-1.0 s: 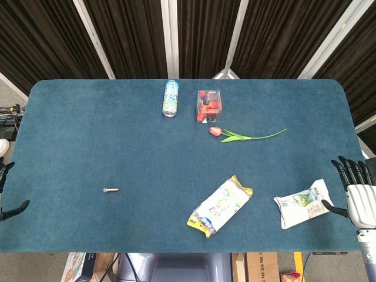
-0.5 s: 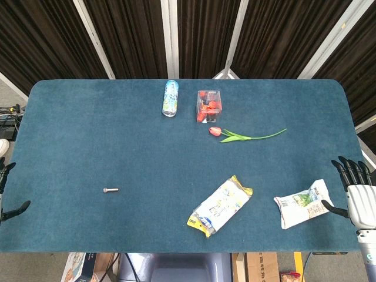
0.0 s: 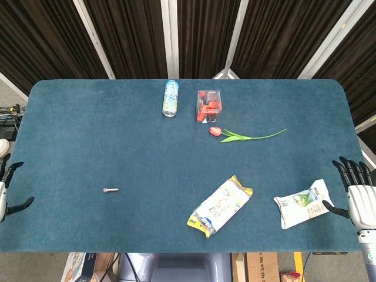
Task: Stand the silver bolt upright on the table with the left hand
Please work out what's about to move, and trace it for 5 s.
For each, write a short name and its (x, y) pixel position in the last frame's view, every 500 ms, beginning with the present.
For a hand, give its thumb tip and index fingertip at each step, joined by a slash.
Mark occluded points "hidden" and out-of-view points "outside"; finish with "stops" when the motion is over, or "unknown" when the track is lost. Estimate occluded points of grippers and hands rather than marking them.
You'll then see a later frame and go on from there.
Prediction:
silver bolt: (110, 190) (110, 190) (110, 190) (110, 190) (110, 190) (110, 190) (110, 190) (110, 190) (108, 187) (107, 183) (108, 177)
left hand: (34, 197)/(23, 163) (62, 182)/(63, 150) (95, 187)/(99, 164) (109, 193)/(112, 176) (114, 196)/(115, 183) (115, 193)/(116, 184) (117, 193)/(119, 187) (116, 192)/(117, 188) (114, 189)/(115, 185) (112, 184)/(112, 180) (110, 179)/(110, 175)

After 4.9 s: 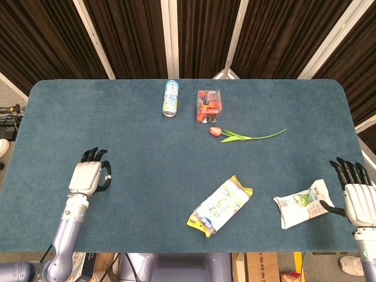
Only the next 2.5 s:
left hand: (109, 179)/(109, 175) (111, 180)/(110, 175) (108, 182)/(108, 178) (106, 184)/(106, 180) (99, 186)/(103, 166) (43, 184)/(38, 160)

